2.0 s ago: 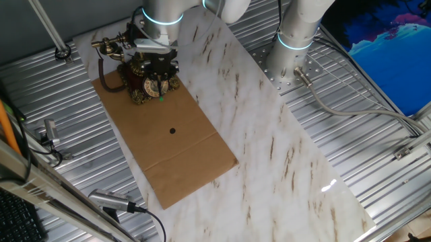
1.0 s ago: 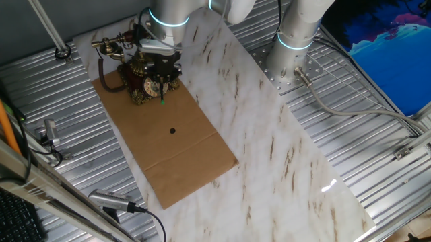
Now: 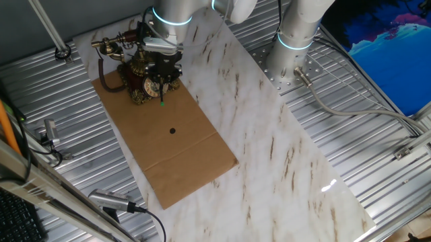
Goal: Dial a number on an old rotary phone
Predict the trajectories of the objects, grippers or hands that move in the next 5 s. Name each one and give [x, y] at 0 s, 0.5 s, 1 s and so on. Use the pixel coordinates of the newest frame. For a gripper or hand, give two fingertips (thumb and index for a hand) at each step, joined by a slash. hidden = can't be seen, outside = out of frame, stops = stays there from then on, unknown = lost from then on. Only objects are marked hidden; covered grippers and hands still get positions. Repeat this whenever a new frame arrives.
black pen with green cap: [162, 95] [162, 94] [161, 94] [156, 97] [153, 103] [154, 115] [156, 116] [158, 113] [158, 110] [156, 105] [157, 99]
gripper: [161, 88]/[159, 88] [161, 88]/[159, 88] [160, 88]/[158, 88] [156, 92]/[154, 92] [153, 98]/[151, 98] [153, 109]/[151, 109] [155, 110]/[153, 111] [155, 106]/[154, 107] [156, 104]/[154, 105] [155, 98]/[153, 99] [154, 92]/[152, 92]

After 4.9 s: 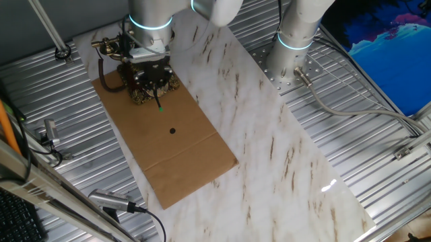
gripper: [155, 93]/[153, 93] [153, 90]/[151, 91] [152, 90]/[150, 90] [154, 90]/[152, 90] [154, 90]/[152, 90] [155, 89]/[153, 90] [156, 89]/[154, 89] [159, 87]/[157, 87] [161, 87]/[159, 87] [162, 89]/[160, 89] [161, 93]/[159, 93]

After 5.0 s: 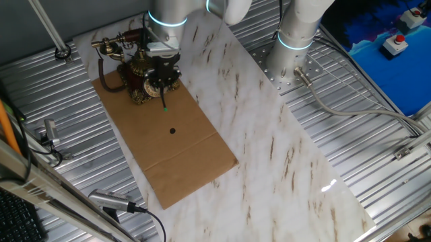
black pen with green cap: [163, 99] [159, 106] [158, 116] [159, 117] [160, 117] [159, 113] [158, 107] [158, 106] [157, 106] [157, 108] [156, 109]
gripper: [161, 93]/[159, 93] [158, 100]/[156, 100] [157, 108]/[155, 109] [157, 110]/[155, 111] [156, 110]/[154, 111] [156, 106]/[154, 107] [154, 98]/[152, 98] [154, 98]/[152, 99] [153, 98]/[151, 99] [153, 100]/[151, 101] [153, 102]/[151, 102]

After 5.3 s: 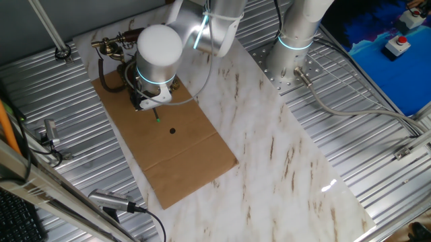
black pen with green cap: [155, 110] [155, 111] [156, 111] [157, 110] [157, 110] [156, 110] [157, 111] [161, 113] [164, 114] stops
human hand on the left: outside outside outside [395, 33]/[399, 47] [395, 33]/[397, 46] [396, 32]/[392, 43] [398, 30]/[391, 38] outside outside outside outside

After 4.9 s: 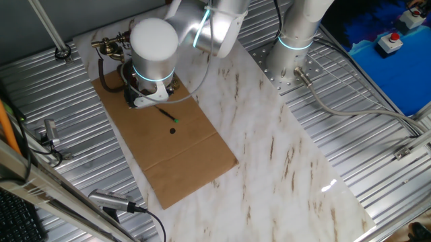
human hand on the right: [409, 6]/[422, 14] [416, 5]/[425, 12] [416, 4]/[425, 12] [417, 4]/[425, 12] [417, 4]/[425, 12] [417, 4]/[425, 12] [417, 4]/[425, 12] [418, 4]/[426, 12] outside outside outside
gripper: [157, 104]/[151, 105] [158, 111]/[152, 113] [160, 113]/[154, 115] [161, 101]/[155, 103] [161, 101]/[155, 102] [165, 104]/[160, 106] [170, 107]/[165, 109] [170, 109]/[165, 111] [169, 113]/[164, 115] stops

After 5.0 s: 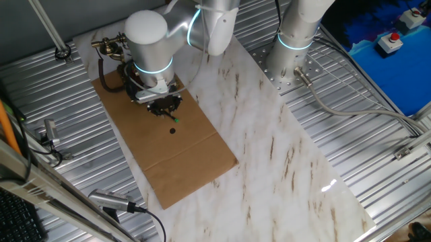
black pen with green cap: [167, 114] [167, 114] [167, 114] [167, 114] [167, 115] [166, 116] [163, 119] [160, 122] [158, 124] [157, 123] [157, 118]
gripper: [169, 115]/[164, 117] [169, 115]/[164, 117] [168, 117]/[163, 119] [170, 116]/[165, 118] [172, 117]/[167, 119] [170, 120]/[167, 121] [168, 121]/[167, 122] [164, 126]/[162, 127] [161, 130]/[159, 130] [159, 128]/[157, 128] [160, 120]/[159, 120]

